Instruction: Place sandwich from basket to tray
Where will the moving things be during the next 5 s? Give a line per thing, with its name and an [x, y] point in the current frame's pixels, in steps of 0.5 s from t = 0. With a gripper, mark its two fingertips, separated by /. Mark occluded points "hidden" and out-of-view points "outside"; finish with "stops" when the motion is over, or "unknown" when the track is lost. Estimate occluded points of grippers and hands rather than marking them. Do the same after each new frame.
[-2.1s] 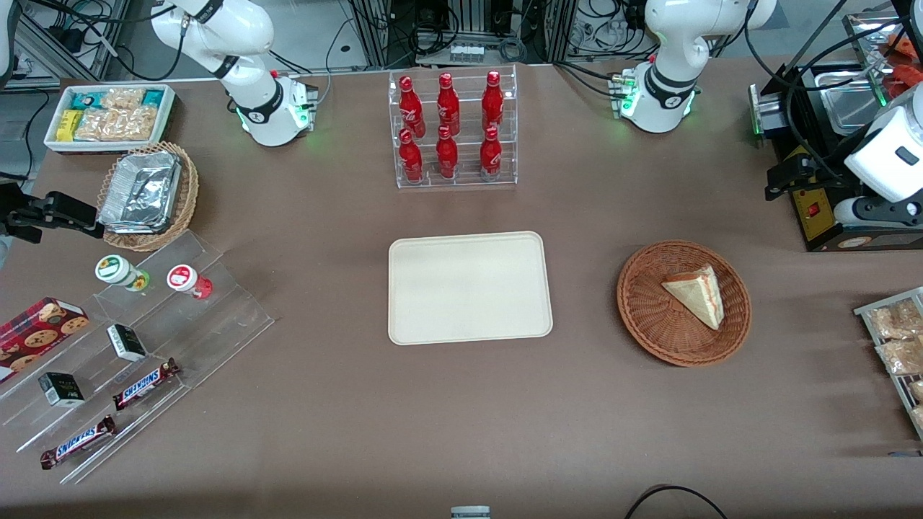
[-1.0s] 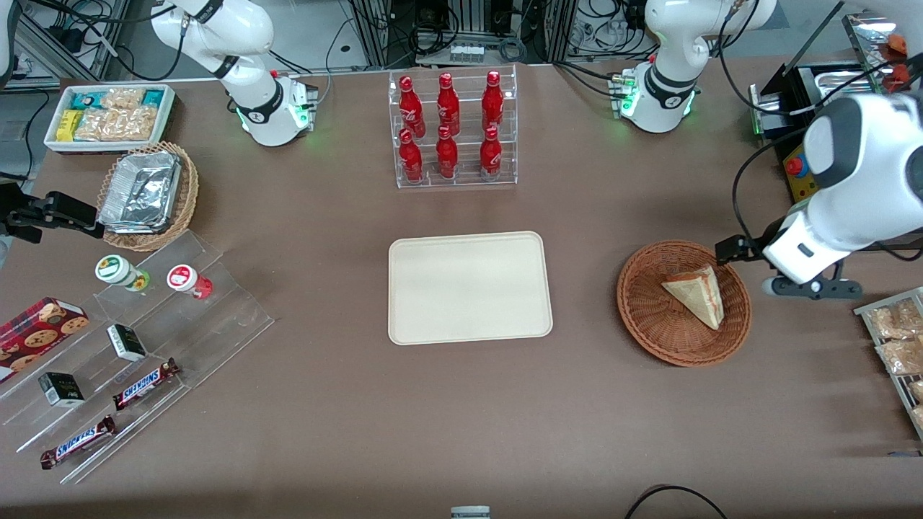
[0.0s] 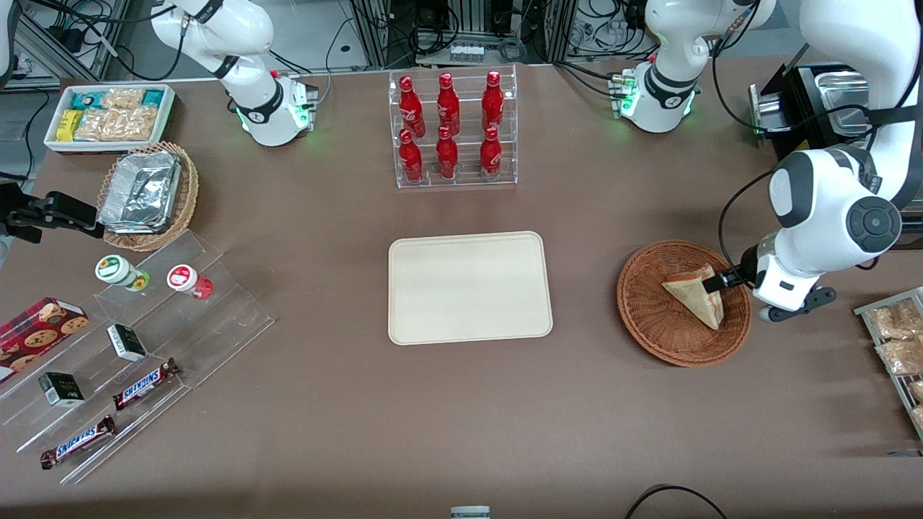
gripper: [707, 286]/[745, 273] [705, 297]/[734, 272] [699, 292]/[727, 268] [695, 290]/[722, 266] [691, 288]/[718, 264] [690, 287]/[717, 263] [690, 285]/[717, 262] [696, 281]/[706, 271] [698, 278]/[703, 274] [704, 278]/[708, 274] [692, 282]/[697, 278]

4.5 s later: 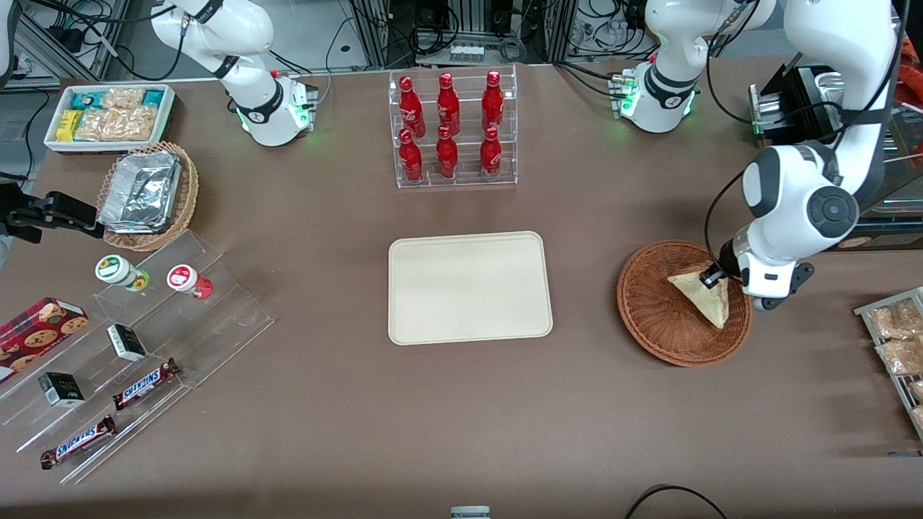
triangular sandwich: [704, 294] [688, 300] [634, 304] [579, 309] [523, 313] [501, 296] [491, 294] [486, 295] [481, 296] stops
gripper: [704, 278]/[708, 274] [691, 282]/[696, 278] [625, 285]/[632, 282] [563, 287]/[569, 285] [515, 281]/[521, 279] [492, 265]/[498, 263] [483, 267]/[489, 265] [480, 270]/[486, 269] [476, 269]/[482, 268] stops

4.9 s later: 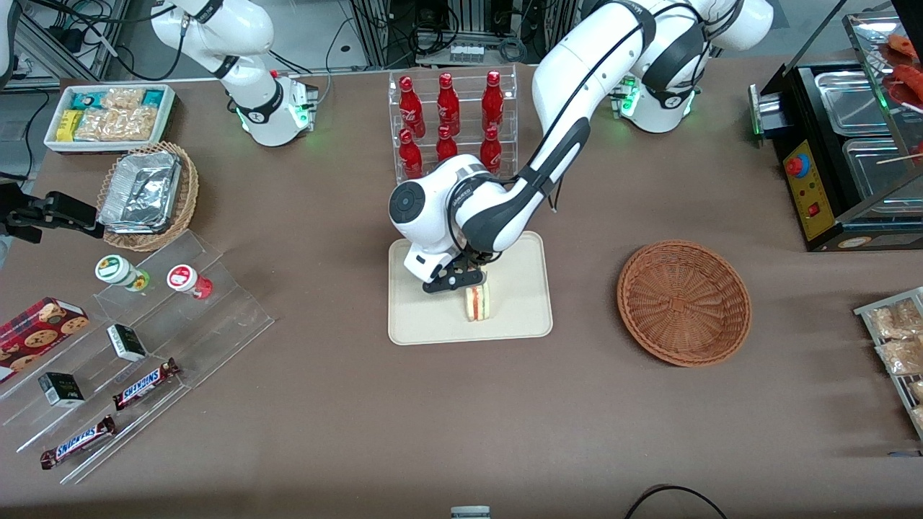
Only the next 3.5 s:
gripper: [472, 269]/[478, 268] [465, 271]/[482, 268] [453, 272]/[490, 264] [448, 273]/[486, 265] [442, 266]/[484, 256] [477, 271]/[523, 255] [564, 285]/[614, 268] [657, 263]/[711, 253]

